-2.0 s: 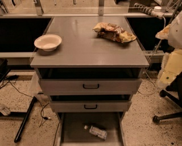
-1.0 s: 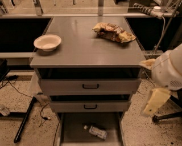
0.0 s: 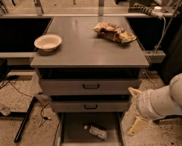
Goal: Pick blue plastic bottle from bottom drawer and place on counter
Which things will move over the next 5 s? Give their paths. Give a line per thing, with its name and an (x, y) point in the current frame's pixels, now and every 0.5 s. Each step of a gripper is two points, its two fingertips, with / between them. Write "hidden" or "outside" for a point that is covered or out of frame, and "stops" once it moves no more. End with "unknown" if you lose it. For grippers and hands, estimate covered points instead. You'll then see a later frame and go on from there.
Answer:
white gripper with yellow fingers: (129, 88)/(129, 134) (128, 89)/(127, 133) (125, 93)/(121, 130) (125, 95)/(120, 128) (123, 98)/(118, 129) (120, 103)/(116, 134) (117, 114)/(114, 143) (115, 119)/(112, 145) (112, 120)/(109, 145) (110, 121)/(107, 145) (107, 122)/(105, 145)

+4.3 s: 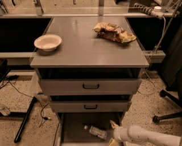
clear plastic bottle with blue label: (96, 132) (96, 132) (96, 132) (96, 132) (96, 132) (96, 132) (96, 132) (98, 132) (102, 129) (108, 126) (112, 120)
white gripper with yellow fingers: (110, 121)/(107, 145) (108, 121)/(105, 145) (105, 122)/(103, 145) (103, 123)/(101, 145) (101, 126)/(100, 142) (100, 128)/(98, 139) (100, 128)/(99, 139) (102, 128)/(101, 139) (107, 125)/(106, 137) (114, 122)/(112, 134) (118, 116)/(117, 129)

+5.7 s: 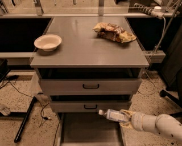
clear plastic bottle with blue label: (115, 116) (116, 111) (118, 105) (122, 91) (127, 74) (126, 69) (124, 64) (117, 51) (106, 45) (103, 44) (104, 39)
white gripper with yellow fingers: (121, 111)/(120, 124) (122, 106)/(122, 120) (124, 98)/(124, 113) (128, 84)/(128, 101) (133, 66)/(133, 85) (132, 61)/(131, 80) (130, 57)/(129, 75) (124, 44)/(122, 61) (112, 39)/(111, 55) (111, 39)/(109, 54) (113, 34)/(108, 48)

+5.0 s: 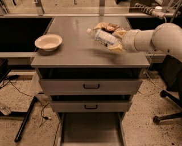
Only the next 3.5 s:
clear plastic bottle with blue label: (104, 39) (103, 37) (100, 38) (98, 39) (100, 40) (99, 41) (99, 42) (101, 42)
white gripper with yellow fingers: (113, 34)/(108, 48) (111, 33)/(106, 47) (108, 34)/(104, 47) (106, 35)/(102, 48) (107, 36)/(103, 48) (107, 36)/(102, 48) (107, 36)/(102, 49) (110, 30)/(102, 56)

